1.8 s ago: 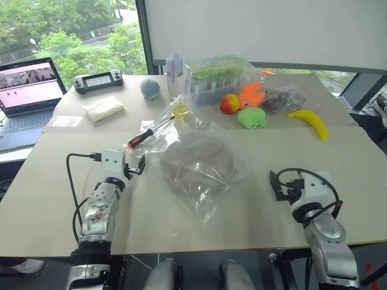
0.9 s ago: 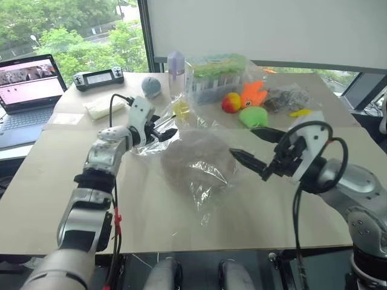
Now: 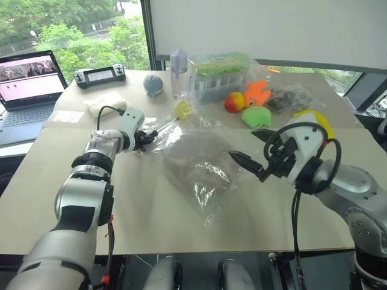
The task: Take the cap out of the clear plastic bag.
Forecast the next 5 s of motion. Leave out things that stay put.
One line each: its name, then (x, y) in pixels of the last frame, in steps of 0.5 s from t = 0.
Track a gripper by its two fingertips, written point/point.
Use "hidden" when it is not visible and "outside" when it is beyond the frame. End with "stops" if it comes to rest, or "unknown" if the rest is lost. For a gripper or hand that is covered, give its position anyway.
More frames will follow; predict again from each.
black and orange screwdriver: (152, 132) (125, 104) (88, 126) hidden (72, 140) hidden hidden hidden (77, 138) (69, 141) (66, 140)
clear plastic bag: (192, 155) (192, 155) (192, 155) (195, 155) (189, 152) (189, 153) (185, 151) (180, 149) (201, 151) (210, 152) (194, 146)
brown fabric cap: (201, 163) (201, 163) (201, 163) (204, 163) (197, 161) (197, 161) (192, 161) (186, 159) (208, 157) (220, 153) (204, 144)
left gripper: (158, 133)/(154, 131) (128, 104)/(124, 103) (93, 124)/(86, 123) (91, 104)/(65, 101) (183, 141)/(172, 123) (173, 158)/(169, 136) (165, 166)/(163, 142) (163, 162)/(158, 139) (164, 163)/(159, 140) (168, 165)/(162, 142) (174, 165)/(168, 142)
right gripper: (228, 151)/(251, 132) (232, 152)/(254, 134) (232, 151)/(254, 133) (233, 151)/(256, 133) (227, 172)/(246, 158) (227, 167)/(237, 161) (214, 167)/(218, 166) (201, 169)/(204, 168) (232, 158)/(234, 156) (246, 137)/(248, 135) (229, 116)/(236, 107)

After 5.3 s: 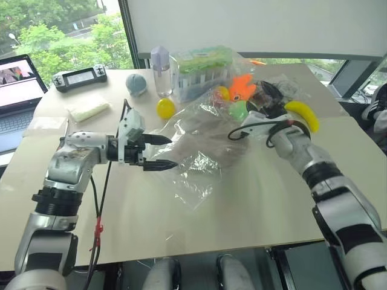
black and orange screwdriver: (64, 141) (72, 140) (76, 138) (71, 141) (73, 139) (71, 140) (69, 141) (67, 142) (70, 143) (85, 137) (85, 137)
clear plastic bag: (203, 142) (206, 144) (208, 144) (201, 141) (201, 151) (210, 153) (222, 135) (223, 139) (223, 140) (233, 140) (233, 141)
brown fabric cap: (213, 137) (216, 140) (218, 140) (209, 137) (208, 147) (212, 157) (217, 141) (221, 141) (221, 142) (231, 143) (231, 143)
left gripper: (178, 164)/(172, 141) (181, 151)/(175, 129) (180, 155)/(174, 132) (179, 154)/(172, 132) (173, 157)/(164, 135) (170, 158)/(160, 135) (173, 157)/(162, 134) (181, 166)/(176, 141) (190, 193)/(197, 163) (208, 196)/(212, 167) (209, 191)/(213, 164)
right gripper: (248, 101)/(262, 82) (230, 158)/(243, 156) (244, 170)/(248, 168) (230, 132)/(234, 130) (232, 144)/(235, 143) (240, 144)/(242, 142) (245, 119)/(253, 114) (260, 139)/(275, 132) (272, 188)/(288, 185) (259, 208)/(278, 199) (264, 207)/(279, 190)

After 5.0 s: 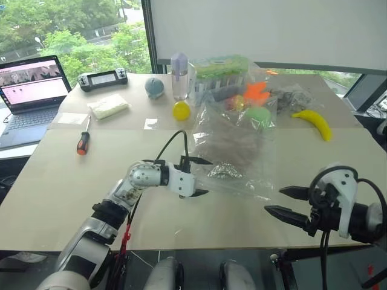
clear plastic bag: (233, 141) (239, 137) (233, 139) (229, 137) (230, 141) (233, 141) (233, 141) (234, 140) (235, 137) (236, 129) (234, 126)
left gripper: (209, 191)/(213, 164) (213, 167)/(216, 136) (244, 127)/(244, 121) (238, 141)/(237, 139) (209, 199)/(217, 169) (217, 193)/(224, 165) (214, 190)/(221, 162) (214, 181)/(220, 163) (219, 165)/(223, 160) (227, 148)/(230, 145) (234, 135)/(239, 131)
right gripper: (264, 207)/(279, 190) (263, 199)/(279, 184) (231, 193)/(249, 180) (229, 165)/(235, 165) (258, 150)/(272, 150) (263, 151)/(278, 152) (266, 151)/(281, 152) (267, 151)/(282, 152) (261, 154)/(275, 155) (239, 169)/(242, 165) (246, 176)/(245, 160)

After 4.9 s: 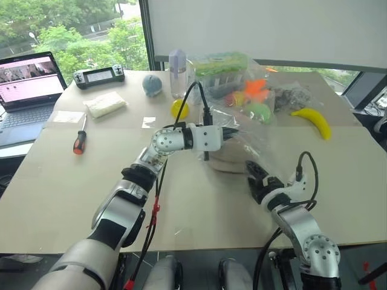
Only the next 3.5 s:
clear plastic bag: (235, 126) (233, 127) (233, 129) (233, 137) (233, 139) (238, 141) (225, 142) (218, 148)
brown fabric cap: (233, 140) (231, 140) (232, 148) (238, 178) (266, 136) (320, 9) (270, 124) (269, 140)
left gripper: (235, 135)/(239, 130) (233, 136)/(238, 131) (232, 138)/(236, 132) (234, 144)/(238, 139) (232, 136)/(235, 132) (239, 136)/(242, 132) (222, 144)/(226, 139) (206, 182)/(207, 172)
right gripper: (248, 177)/(247, 161) (238, 171)/(238, 158) (237, 174)/(238, 170) (246, 207)/(248, 205) (284, 175)/(287, 172) outside (286, 149)/(287, 144) (290, 175)/(293, 171)

